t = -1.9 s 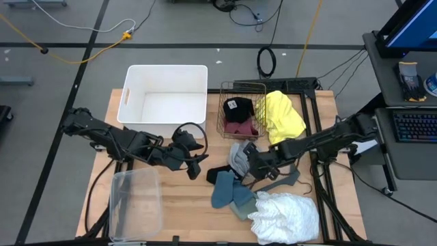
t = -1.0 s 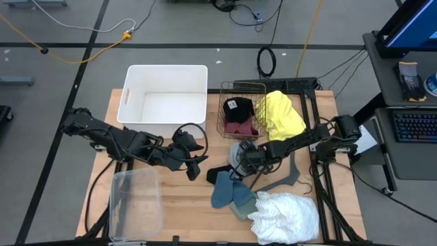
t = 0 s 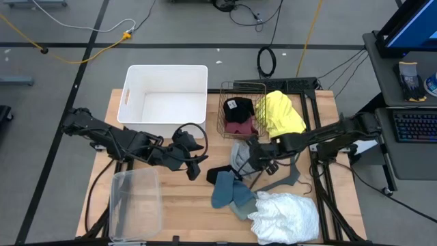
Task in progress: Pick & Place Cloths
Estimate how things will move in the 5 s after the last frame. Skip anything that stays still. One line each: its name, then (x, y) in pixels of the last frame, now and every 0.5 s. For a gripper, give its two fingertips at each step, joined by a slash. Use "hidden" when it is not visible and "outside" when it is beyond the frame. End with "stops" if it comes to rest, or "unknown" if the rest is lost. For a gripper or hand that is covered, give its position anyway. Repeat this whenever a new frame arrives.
light grey cloth: (244, 159) (245, 161) (249, 160) (256, 155) (260, 156) (255, 160) (247, 166) (236, 167) (225, 167) (214, 166) (219, 160)
robot's left gripper: (204, 147)/(208, 156) (205, 147)/(209, 156) (211, 147)/(215, 156) (217, 145)/(220, 154) (226, 139)/(229, 149) (241, 143)/(242, 153) (243, 153)/(243, 154) (233, 137)/(233, 137) (227, 122)/(227, 122) (205, 153)/(205, 153) (196, 160)/(196, 160)
robot's right gripper: (251, 156)/(251, 156) (253, 151)/(253, 151) (254, 137)/(254, 137) (265, 131)/(265, 131) (268, 139)/(268, 139) (261, 142)/(261, 142) (255, 146)/(254, 145) (249, 150)/(248, 146) (249, 148)/(247, 137) (248, 145)/(247, 127) (248, 146)/(247, 127)

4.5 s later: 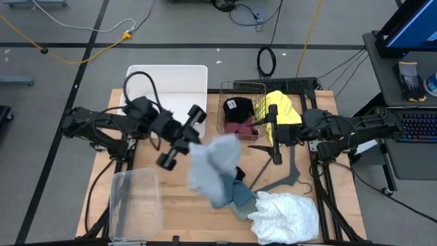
light grey cloth: (214, 166) (219, 160) (224, 155) (228, 150) (228, 150) (228, 150) (237, 136) (236, 107) (238, 110) (239, 113) (240, 116)
robot's left gripper: (205, 153)/(205, 153) (196, 160)/(196, 160) (218, 147)/(218, 147) (233, 139)/(233, 139) (235, 139)/(235, 139) (235, 136)/(235, 137) (219, 139)/(219, 142) (214, 146)/(214, 149) stops
robot's right gripper: (248, 145)/(247, 127) (248, 146)/(247, 127) (251, 148)/(248, 129) (245, 149)/(241, 130) (232, 154)/(229, 137) (230, 146)/(230, 145) (237, 126)/(237, 126) (239, 95)/(239, 95) (236, 96)/(236, 96) (238, 105)/(238, 105) (238, 111)/(238, 108)

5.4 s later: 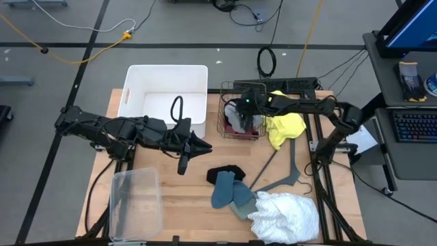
robot's left gripper: (212, 147)/(212, 150) (212, 147)/(212, 150) (213, 157)/(212, 160) (220, 163)/(220, 166) (230, 175)/(230, 178) (232, 180)/(232, 182) (231, 180)/(235, 186) (232, 176)/(237, 182) (232, 179)/(238, 184) (229, 178)/(235, 181) (229, 174)/(236, 177)
robot's right gripper: (239, 113)/(241, 104) (244, 115)/(247, 102) (255, 141)/(254, 129) (266, 148)/(266, 147) (267, 148)/(267, 148) stops

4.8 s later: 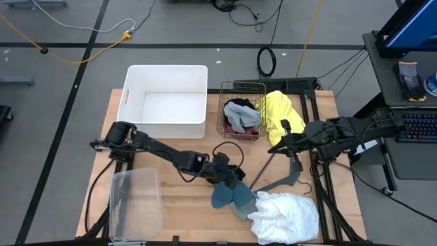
blue socks: (230, 191) (230, 190) (231, 190) (231, 189) (231, 189) (231, 189) (231, 188) (226, 185) (212, 179) (199, 172) (160, 187)
robot's left gripper: (229, 176)/(235, 179) (226, 171)/(232, 175) (225, 165)/(229, 172) (227, 165)/(229, 174) (227, 164)/(228, 173) (229, 166)/(230, 175) (229, 174)/(229, 175) (239, 169)/(239, 170) (226, 157)/(226, 157) (199, 158)/(199, 158) (164, 171)/(164, 171)

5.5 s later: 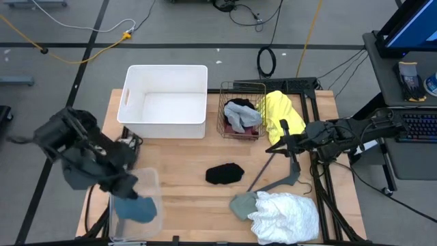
robot's left gripper: (138, 198)/(138, 198) (128, 212)/(128, 212) (132, 196)/(132, 196) (137, 193)/(137, 193) (136, 193)/(142, 197) (137, 196)/(147, 201) (193, 152)/(199, 162) (223, 154)/(228, 164) (224, 156)/(230, 167) (223, 156)/(228, 167) (222, 161)/(227, 172)

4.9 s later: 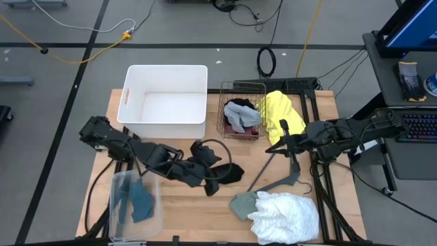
black sock: (225, 174) (225, 174) (225, 174) (225, 174) (225, 174) (224, 174) (225, 173) (227, 170) (227, 161) stops
robot's left gripper: (221, 159)/(226, 171) (213, 159)/(217, 169) (198, 154)/(201, 164) (192, 152)/(195, 161) (193, 152)/(196, 161) (193, 152)/(196, 161) (193, 152)/(196, 161) (195, 151)/(197, 160) (197, 144)/(198, 155) (217, 149)/(220, 163) (232, 155)/(234, 168)
robot's right gripper: (266, 151)/(266, 151) (263, 152)/(262, 152) (245, 163)/(245, 163) (238, 168)/(238, 167) (236, 171)/(235, 169) (236, 175)/(233, 164) (236, 173)/(234, 162) (241, 167)/(241, 166) (237, 159)/(237, 158) (236, 153)/(235, 152) (236, 159)/(236, 159)

